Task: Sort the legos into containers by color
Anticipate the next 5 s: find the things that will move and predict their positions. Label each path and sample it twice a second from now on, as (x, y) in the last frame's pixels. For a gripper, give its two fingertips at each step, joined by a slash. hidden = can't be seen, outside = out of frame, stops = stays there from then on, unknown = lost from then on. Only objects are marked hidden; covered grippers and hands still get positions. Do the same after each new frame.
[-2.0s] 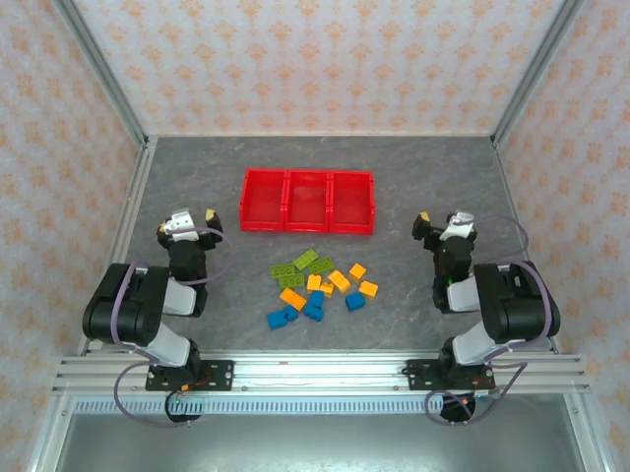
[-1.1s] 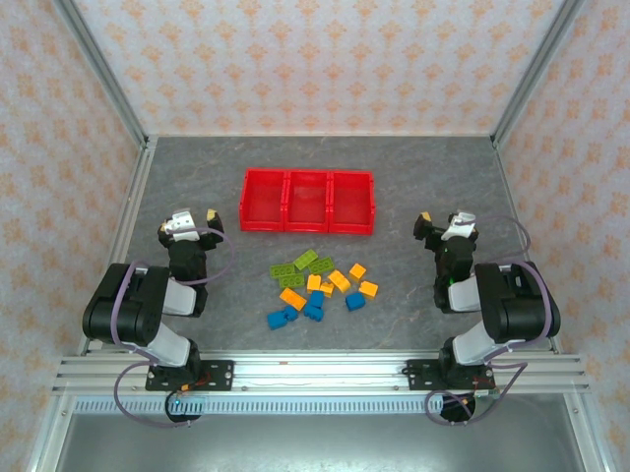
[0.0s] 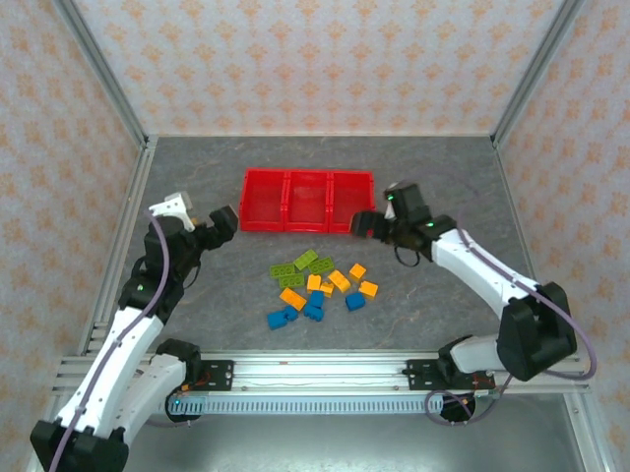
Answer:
small orange brick: (357, 271) (357, 271) (357, 271) hidden hidden hidden (350, 195) hidden (350, 195) stops
small orange brick: (368, 289) (368, 289) (368, 289) (368, 289) (368, 289) (368, 289) (368, 289) (368, 289) (368, 289) (365, 282) (357, 265)
robot's left gripper: (196, 220)/(227, 208) (202, 239)/(233, 229) (207, 240)/(238, 231) (207, 240)/(238, 231) (211, 243)/(241, 234) (216, 243)/(245, 236) (218, 243)/(248, 236) (223, 244)/(252, 238) (231, 246)/(260, 242) (234, 246)/(263, 245) (235, 247)/(264, 246)
robot's right gripper: (359, 224)/(389, 231) (346, 274)/(372, 271) (354, 272)/(368, 271) (355, 249)/(365, 248) (344, 177)/(354, 177) (340, 182)/(353, 182) (338, 187)/(361, 189) (359, 228)/(393, 239) (360, 276)/(388, 292) (360, 283)/(384, 295) (364, 284)/(376, 289)

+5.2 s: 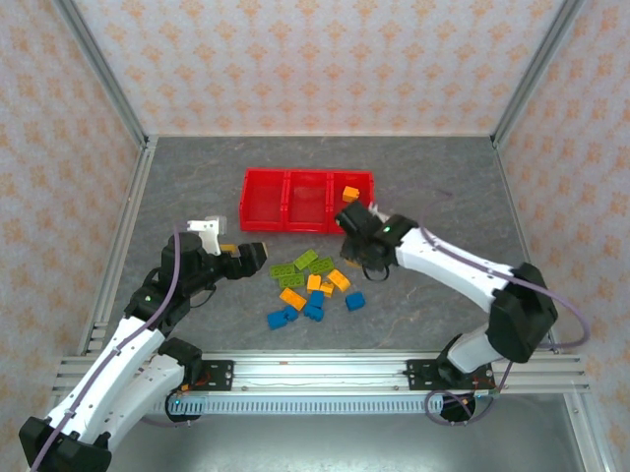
small orange brick: (353, 259) hidden (349, 204) (344, 205) (343, 206) (343, 206) (343, 206) (343, 206) (343, 206) hidden (343, 206)
robot's left gripper: (235, 247)/(263, 246) (234, 247)/(263, 246) (236, 248)/(264, 247) (237, 248)/(265, 248) (237, 248)/(265, 248) (237, 248)/(265, 248) (247, 252)/(273, 257) (246, 254)/(273, 259) stops
robot's right gripper: (351, 252)/(364, 257) (347, 179)/(360, 182) (346, 197)/(358, 199) (334, 193)/(365, 197) (330, 237)/(366, 235) (350, 305)/(382, 296) (346, 307)/(370, 298) (349, 307)/(365, 300) (343, 291)/(355, 286) (318, 189)/(331, 189) (301, 187)/(313, 188)

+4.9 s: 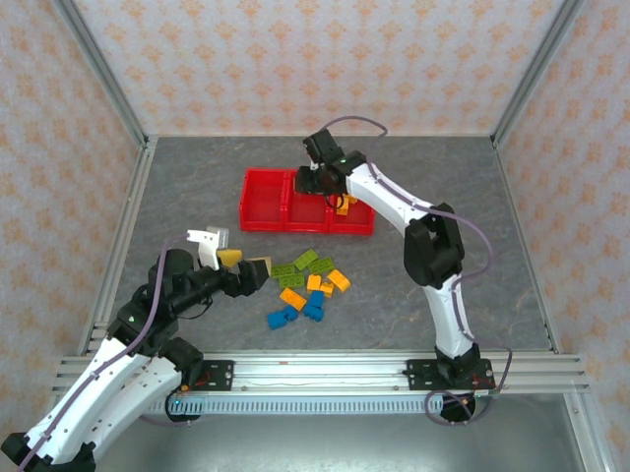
robot's left gripper: (242, 253)/(269, 260) (241, 252)/(269, 259) (241, 252)/(270, 256) (234, 269)/(267, 264) (265, 306)/(301, 313) (274, 277)/(304, 304) (280, 284)/(291, 324) (268, 298)/(274, 335) (275, 303)/(280, 337) (272, 307)/(277, 338) (277, 306)/(281, 331)
robot's right gripper: (301, 186)/(313, 186) (295, 185)/(312, 185) (289, 184)/(316, 185) (320, 193)/(354, 194) (348, 210)/(383, 208) (382, 188)/(419, 192) (393, 183)/(432, 189) (391, 184)/(429, 190) (388, 186)/(426, 192) stops

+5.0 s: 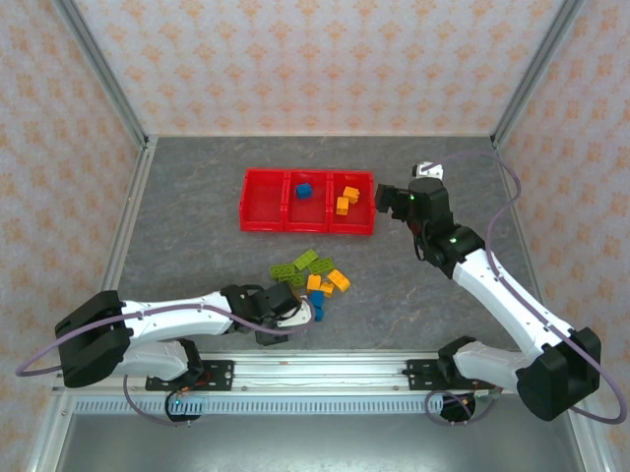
robot's left gripper: (277, 306)/(281, 331) (277, 310)/(279, 324) (282, 291)/(285, 301) (290, 238)/(295, 246) (307, 198)/(312, 205) (307, 193)/(314, 202) (296, 175)/(319, 200) (241, 149)/(281, 157) (248, 208)/(285, 211) (230, 242)/(266, 243) (222, 250)/(256, 251)
robot's right gripper: (387, 187)/(424, 192) (387, 186)/(425, 192) (388, 185)/(426, 191) (402, 178)/(441, 187) (425, 181)/(463, 194) (433, 197)/(472, 208) (436, 199)/(476, 210) (437, 197)/(478, 209) (374, 214)/(410, 214) (339, 279)/(368, 262) (341, 292)/(360, 265)

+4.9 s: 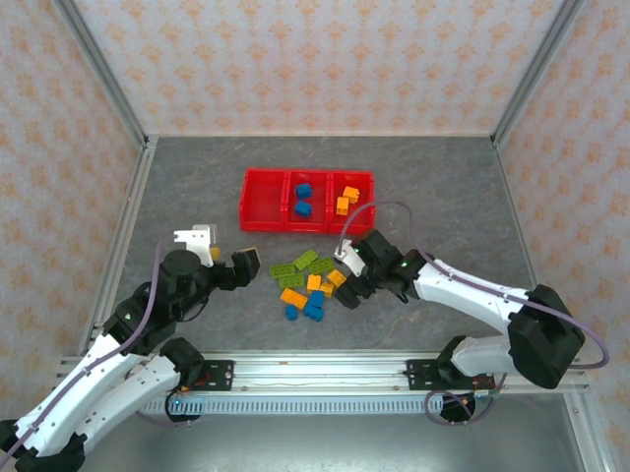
long orange brick: (339, 281) (339, 281) (339, 280) (338, 279) (337, 277) (339, 268) (338, 242) hidden hidden (363, 213) (363, 213)
robot's right gripper: (342, 292)/(363, 265) (342, 297)/(358, 271) (341, 296)/(355, 274) (341, 288)/(355, 268) (335, 284)/(347, 267) (341, 278)/(346, 270) (335, 229)/(342, 223) (348, 205)/(355, 202) (349, 205)/(360, 203) (343, 205)/(366, 202) (341, 203)/(376, 208)

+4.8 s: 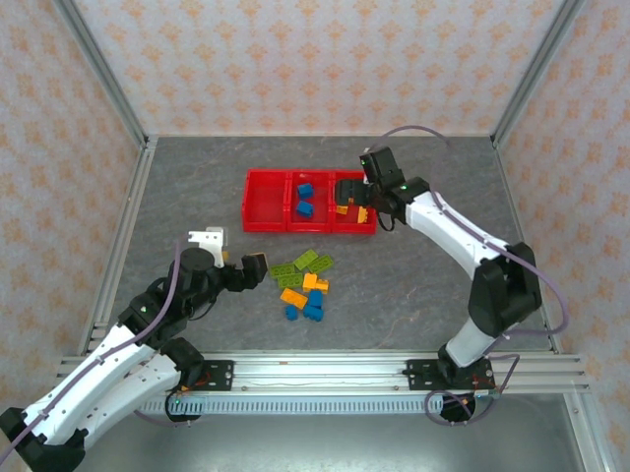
flat green brick: (305, 260) (305, 260) (305, 260) hidden hidden hidden (335, 252) hidden hidden hidden hidden
robot's right gripper: (343, 193)/(377, 193) (333, 241)/(365, 254) (320, 244)/(344, 262) (316, 251)/(334, 267) (329, 249)/(345, 262) (364, 242)/(381, 255) (336, 243)/(370, 250) (316, 253)/(350, 251) (319, 252)/(352, 249) (323, 254)/(353, 252) (326, 253)/(347, 251)

